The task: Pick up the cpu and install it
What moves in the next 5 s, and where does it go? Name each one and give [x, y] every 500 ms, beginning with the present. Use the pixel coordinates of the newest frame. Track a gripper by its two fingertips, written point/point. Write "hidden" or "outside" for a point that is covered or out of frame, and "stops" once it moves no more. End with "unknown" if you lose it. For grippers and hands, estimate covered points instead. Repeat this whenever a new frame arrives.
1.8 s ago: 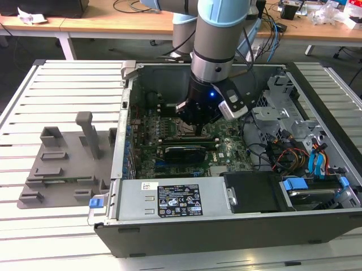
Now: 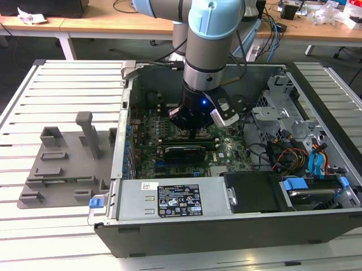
gripper: [192, 140]/[192, 140] [192, 141]/[191, 141] [191, 142]/[191, 142] [188, 143]/[188, 143] [181, 143]/[180, 143] [175, 142]/[175, 142] [175, 141]/[175, 141] stops

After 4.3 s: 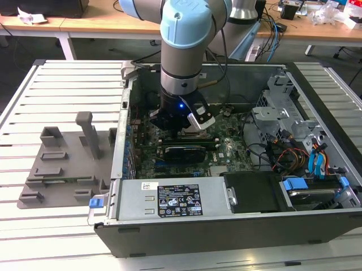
metal CPU socket cover: [178, 125] [178, 125] [179, 125] [180, 124] [182, 124] [189, 126] stops
gripper: [175, 139]/[174, 139] [175, 138]/[175, 138] [175, 135]/[175, 135] [176, 134]/[176, 134] [178, 134]/[178, 134] [186, 133]/[186, 133] [193, 132]/[193, 132] [196, 131]/[196, 131] [197, 129]/[197, 129] [198, 123]/[198, 123] [199, 118]/[198, 118]

